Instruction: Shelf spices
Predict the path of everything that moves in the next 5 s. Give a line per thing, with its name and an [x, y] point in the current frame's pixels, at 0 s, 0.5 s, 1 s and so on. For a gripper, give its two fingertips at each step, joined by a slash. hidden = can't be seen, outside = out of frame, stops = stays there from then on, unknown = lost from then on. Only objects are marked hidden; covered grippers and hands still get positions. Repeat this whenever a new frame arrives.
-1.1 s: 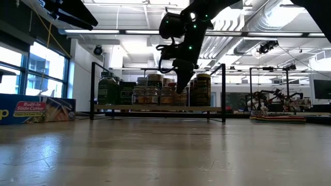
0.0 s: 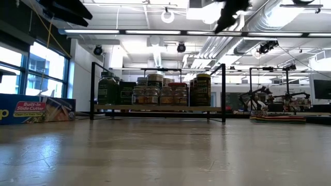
robot's left gripper: [90, 24]/[94, 18] outside [90, 16]/[89, 15] [83, 25]/[83, 25] [88, 29]/[88, 29] [86, 44]/[86, 44] [88, 49]/[88, 48] [81, 38]/[81, 37] [79, 35]/[79, 35] [84, 40]/[84, 40] [81, 38]/[81, 38]
robot's right gripper: [212, 34]/[210, 41] [257, 21]/[249, 37] [265, 22]/[258, 31] [272, 38]/[271, 39] [275, 38]/[275, 38] [275, 33]/[275, 33] [274, 35]/[274, 35] [277, 36]/[277, 36] [274, 43]/[274, 43] stops

